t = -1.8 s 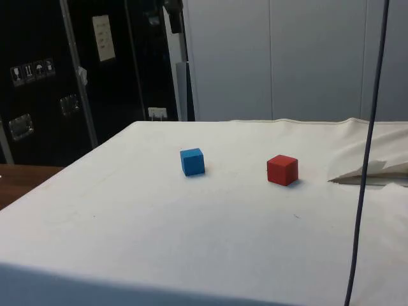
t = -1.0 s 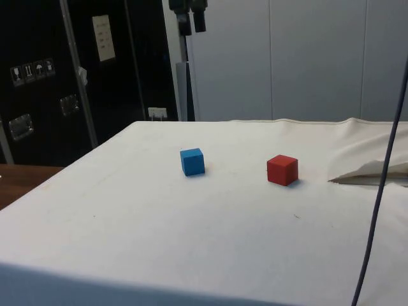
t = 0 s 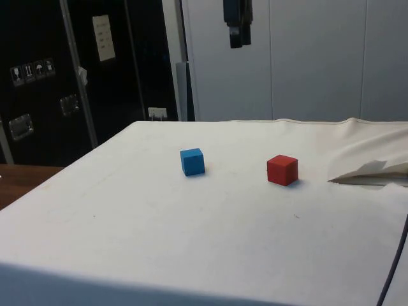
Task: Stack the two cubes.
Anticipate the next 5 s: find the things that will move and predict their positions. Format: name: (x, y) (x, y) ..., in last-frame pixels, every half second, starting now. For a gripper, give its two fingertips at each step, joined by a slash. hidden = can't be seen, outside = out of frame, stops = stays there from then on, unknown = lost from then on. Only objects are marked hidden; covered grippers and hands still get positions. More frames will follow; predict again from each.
robot gripper: (236, 47)/(245, 44) (253, 56)/(261, 53) (262, 72)/(270, 67) (265, 89)/(275, 80) (264, 108)/(278, 98) (267, 126)/(283, 113) (269, 144)/(289, 130) (270, 158)/(291, 144) (270, 168)/(291, 154) (271, 175)/(291, 160) (273, 180)/(289, 166)

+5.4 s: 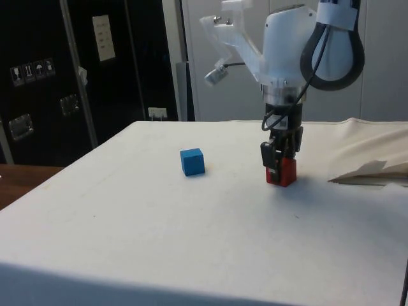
red cube: (281, 171) (270, 155) (255, 137) (236, 119) (218, 104) (195, 99) (188, 107) (184, 119) (187, 131) (189, 139) (189, 142)
robot gripper: (275, 180)/(287, 169) (264, 165)/(277, 154) (249, 146)/(262, 136) (229, 129)/(243, 119) (211, 112)/(226, 103) (188, 107)/(204, 98) (180, 116)/(196, 107) (177, 128)/(192, 118) (181, 141)/(194, 131) (182, 148)/(196, 137) (183, 151)/(196, 140)

